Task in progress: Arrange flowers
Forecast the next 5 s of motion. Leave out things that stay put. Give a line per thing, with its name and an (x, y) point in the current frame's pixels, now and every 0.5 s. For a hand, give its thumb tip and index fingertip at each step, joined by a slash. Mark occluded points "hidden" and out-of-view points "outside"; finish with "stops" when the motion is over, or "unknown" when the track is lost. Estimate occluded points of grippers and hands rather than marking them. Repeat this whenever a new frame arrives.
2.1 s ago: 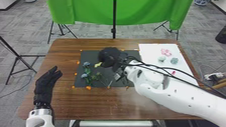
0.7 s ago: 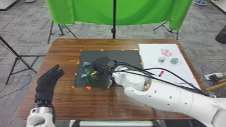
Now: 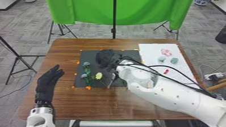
pale blue flower head: (162, 59) hidden hidden hidden (145, 57) (108, 65) (107, 71) (108, 73) stops
right robot hand: (100, 67)/(96, 61) (136, 51)/(140, 43) (153, 59)/(157, 52) (161, 64)/(162, 59) (144, 59)/(145, 54) (109, 67)/(107, 63) (106, 73)/(108, 68) (110, 67)/(112, 61) (125, 61)/(127, 52) (170, 54)/(176, 45) (171, 57)/(177, 52)

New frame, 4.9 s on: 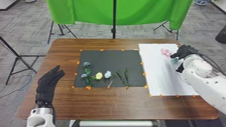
teal flower head: (174, 61) hidden (129, 58) (127, 64) (124, 68) stops
pink flower head: (166, 53) (166, 53) (166, 53) (166, 53) (166, 53) (166, 53) (166, 53) (166, 53) (166, 53) (164, 53) (157, 55)
right robot hand: (171, 57)/(178, 52) (172, 58)/(175, 56) (144, 58)/(145, 54) (125, 65)/(126, 61) (122, 68)/(123, 65) (120, 68)/(121, 63) (120, 67)/(122, 62) (135, 56)/(139, 48) (158, 52)/(163, 46) (163, 56)/(164, 52) (158, 58)/(158, 54)

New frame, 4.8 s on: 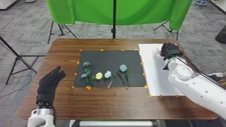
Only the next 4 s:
pink flower head: (161, 53) (150, 58) (135, 71) (134, 75) stops
left robot hand: (65, 74)/(64, 71) (65, 74)/(64, 72) (66, 74)/(64, 72) (66, 73)/(64, 70) (68, 69)/(66, 66) (70, 67)/(68, 65) (73, 68)/(72, 65) (71, 67)/(69, 64) (70, 68)/(69, 65)
right robot hand: (162, 55)/(162, 52) (152, 61)/(152, 57) (138, 74)/(138, 70) (143, 69)/(142, 62) (155, 47)/(151, 38) (159, 62)/(163, 56) (157, 59)/(160, 54) (160, 58)/(164, 55) (159, 59)/(163, 56)

